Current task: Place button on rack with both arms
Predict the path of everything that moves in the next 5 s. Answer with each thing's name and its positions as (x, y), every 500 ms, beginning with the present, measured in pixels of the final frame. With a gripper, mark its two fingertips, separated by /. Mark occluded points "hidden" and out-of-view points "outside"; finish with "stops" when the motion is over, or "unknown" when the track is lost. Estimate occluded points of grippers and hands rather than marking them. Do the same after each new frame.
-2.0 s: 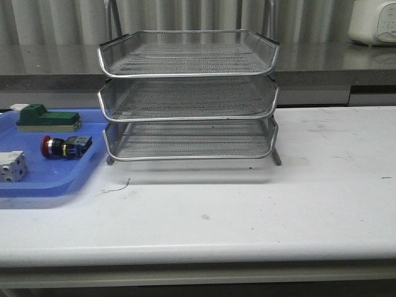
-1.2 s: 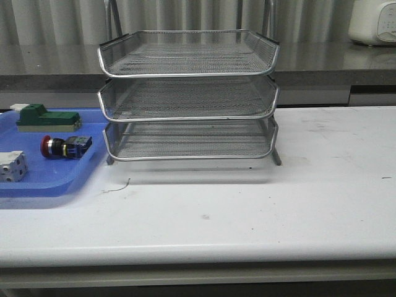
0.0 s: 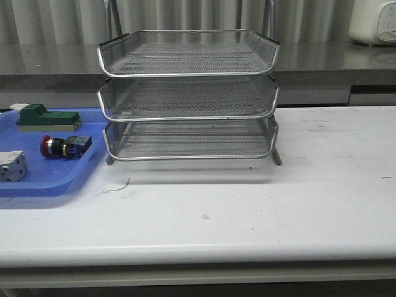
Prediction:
silver wire mesh tray: (188, 98) (188, 98) (188, 98) (188, 98) (188, 98) (188, 98) (188, 98) (186, 96) (185, 113) (186, 126) (186, 129)
robot's right gripper: outside outside outside outside outside (296, 78)/(321, 107) (261, 90)/(273, 107) (259, 103)/(263, 108) (271, 130)/(275, 135) (288, 155)/(293, 161) (294, 116)/(315, 141)

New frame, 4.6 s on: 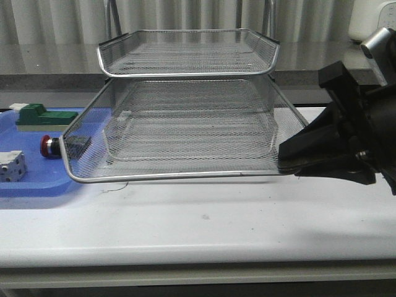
robot's left gripper: outside outside outside outside outside outside outside outside/(14, 111) (30, 132)/(48, 146) (59, 151)/(75, 166) (64, 152)/(73, 160)
robot's right gripper: (284, 154)/(296, 168) (319, 107)/(339, 125) (372, 30)/(372, 30) outside outside stops

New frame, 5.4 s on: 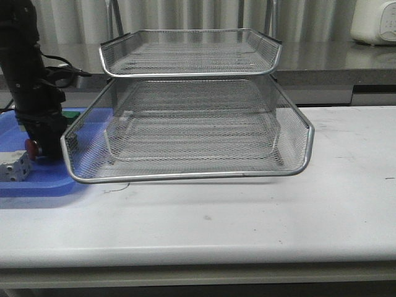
red mushroom push button: (51, 147) (26, 74) (42, 25) (151, 72) (180, 118) (179, 126) stops
robot's left gripper: (52, 152)/(60, 158) (18, 85)/(29, 89) (30, 25)/(42, 28) (162, 69)/(174, 74) (181, 130)/(192, 137) (176, 120)/(199, 133) (177, 80)/(187, 83) (41, 80)/(41, 80) outside outside outside

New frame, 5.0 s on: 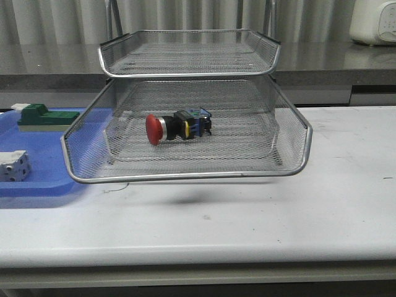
red mushroom push button: (179, 126) (179, 126) (179, 125) (179, 117) (180, 103) (183, 91) stops
silver wire mesh tray: (186, 129) (186, 129) (186, 128) (187, 121) (187, 109) (188, 97) stops
robot's right gripper: outside (395, 84)/(395, 84) (186, 198)/(186, 198) (156, 206)/(156, 206) (158, 166)/(158, 166) (173, 131)/(173, 131) (176, 114)/(176, 114) (357, 30)/(357, 30) outside outside outside

